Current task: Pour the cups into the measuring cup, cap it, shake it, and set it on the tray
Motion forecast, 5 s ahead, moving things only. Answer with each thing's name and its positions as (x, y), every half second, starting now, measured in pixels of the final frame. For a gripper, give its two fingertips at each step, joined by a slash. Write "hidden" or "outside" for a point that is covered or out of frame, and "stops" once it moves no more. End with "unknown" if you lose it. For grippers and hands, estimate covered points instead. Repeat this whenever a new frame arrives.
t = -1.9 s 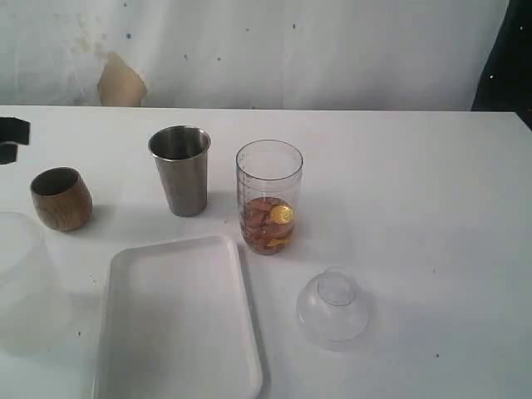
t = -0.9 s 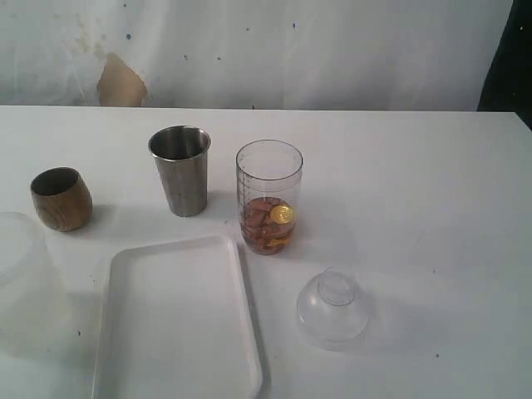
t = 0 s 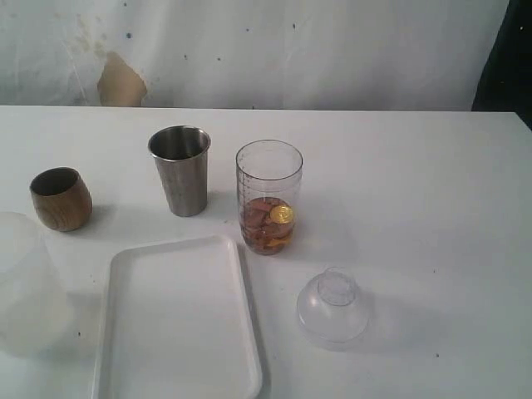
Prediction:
clear domed shaker lid: (332, 309) (332, 309) (332, 309) (332, 309) (332, 309) (334, 301) (327, 240) (285, 112) (273, 124) (270, 134) (268, 143)
robot's right gripper: outside outside (420, 203)/(432, 200) (344, 297)/(383, 276) (319, 289)/(356, 271) (322, 292)/(353, 276) (323, 226)/(354, 211) (271, 86)/(305, 76) (265, 105)/(296, 92) (263, 118)/(292, 105) (261, 126)/(290, 113)

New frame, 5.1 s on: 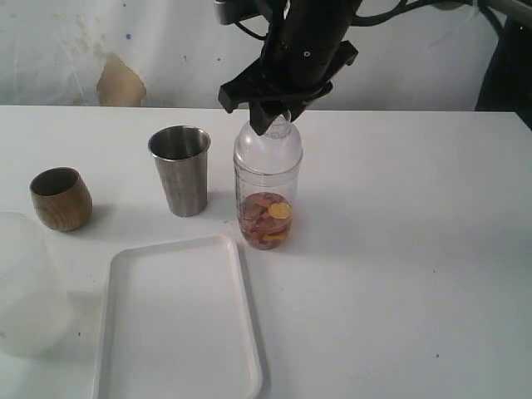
clear domed shaker lid: (268, 145) (261, 139) stops
clear measuring cup: (267, 196) (261, 190) stops
robot's right gripper: (260, 126)/(289, 114) (250, 119)/(280, 107) (216, 71)/(272, 55) (243, 84)/(304, 69) (226, 108)/(283, 92) (246, 94)/(279, 88) (223, 96)/(255, 87) (246, 108)/(278, 101) (245, 112)/(277, 104) (239, 121)/(278, 111) (227, 127)/(293, 109)

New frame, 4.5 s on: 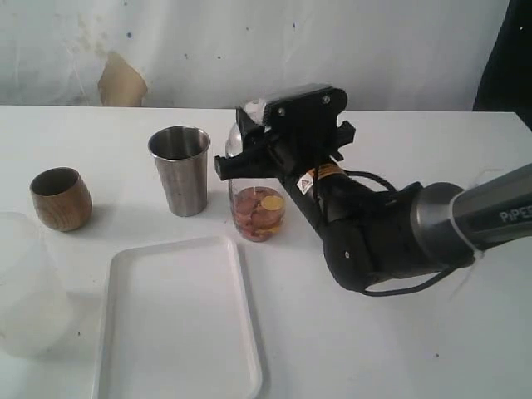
clear domed shaker lid: (258, 137) (258, 137) (258, 137) (251, 136) (254, 134) (256, 124) (254, 108) (253, 93) (234, 101) (216, 103) (157, 101)
clear measuring cup: (258, 189) (258, 189) (258, 189) (251, 187) (253, 185) (250, 180) (242, 173) (234, 166) (224, 174) (206, 179) (182, 179)
robot's right gripper: (239, 121)/(278, 111) (227, 127)/(293, 109) (229, 187)/(292, 167) (218, 179)/(282, 164) (216, 164)/(274, 152) (240, 161)/(299, 151) (198, 149)/(259, 130) (202, 124)/(265, 135) (186, 137)/(252, 137) (170, 142)/(236, 139) (137, 156)/(198, 122)

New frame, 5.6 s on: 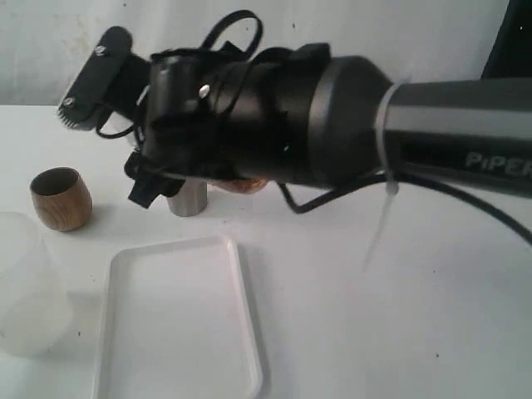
clear domed shaker lid: (145, 110) (63, 162) (27, 170) (19, 184) (18, 191) (10, 191) hidden hidden hidden hidden hidden
clear measuring cup: (216, 151) (162, 165) (130, 152) (115, 140) (103, 125) (81, 104) (61, 94) (60, 81) (41, 62) (35, 51) (45, 51)
robot's right gripper: (160, 154)/(198, 88) (128, 194)/(129, 121) (102, 181)/(80, 110) (107, 173)/(58, 114) (105, 162)/(46, 106) (93, 153)/(20, 107) (80, 143)/outside (75, 130)/outside (58, 110)/outside (52, 101)/outside (56, 99)/outside

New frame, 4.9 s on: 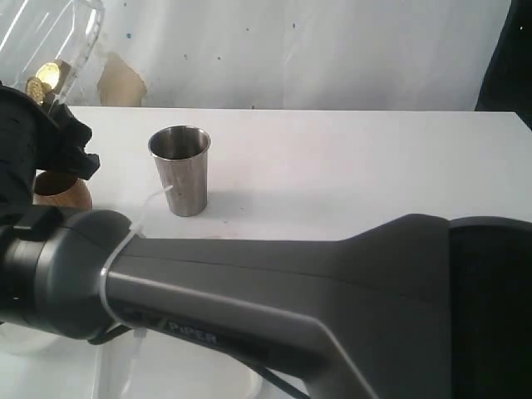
clear domed shaker lid: hidden hidden (88, 66) (122, 96) (180, 148) (191, 185) (161, 202) (162, 213) (160, 219) (159, 222) (157, 225)
clear measuring cup: (36, 50) (80, 55) (137, 100) (173, 160) (191, 212) (191, 247) (169, 258) (170, 266) (169, 271) (166, 275) (163, 279)
robot's right gripper: (54, 100)/outside (59, 99)/outside (88, 106)/(126, 28) (126, 138)/(186, 82) (149, 203)/(213, 159) (152, 238)/(212, 202) (128, 256)/(183, 208) (132, 262)/(185, 214) (114, 271)/(179, 212) (121, 281)/(189, 221) (172, 306)/(243, 254)

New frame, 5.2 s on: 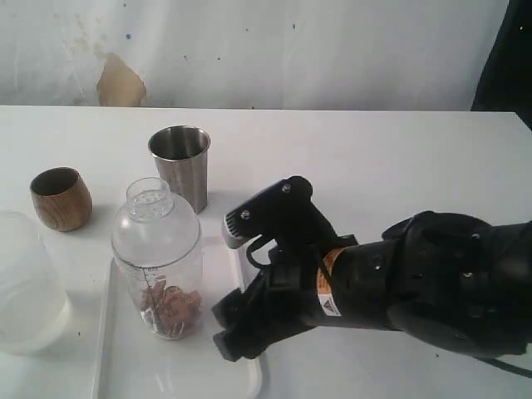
robot's right gripper: (220, 312)/(277, 269) (334, 250)/(334, 250) (457, 216)/(457, 216) outside outside outside outside outside outside stops

